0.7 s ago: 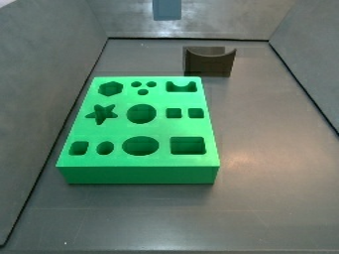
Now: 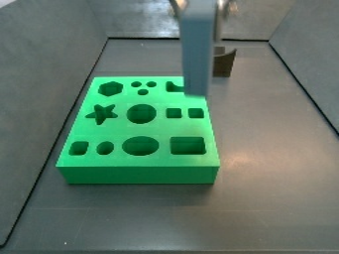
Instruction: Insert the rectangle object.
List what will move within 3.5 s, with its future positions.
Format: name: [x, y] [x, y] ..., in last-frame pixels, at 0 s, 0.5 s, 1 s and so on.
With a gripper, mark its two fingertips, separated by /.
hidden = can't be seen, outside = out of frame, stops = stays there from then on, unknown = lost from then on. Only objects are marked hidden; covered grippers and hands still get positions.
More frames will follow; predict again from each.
blue rectangular block: [197, 47] [198, 68] [200, 90] [197, 107] [192, 117] [187, 121] [183, 124] [184, 133]
robot gripper: [217, 41]/[182, 41] [216, 67]/[186, 62] [216, 93]/[189, 82] [211, 112]/[193, 97] [202, 124]/[195, 105] [192, 127]/[190, 107] [188, 130]/[186, 111] [191, 143]/[189, 124]

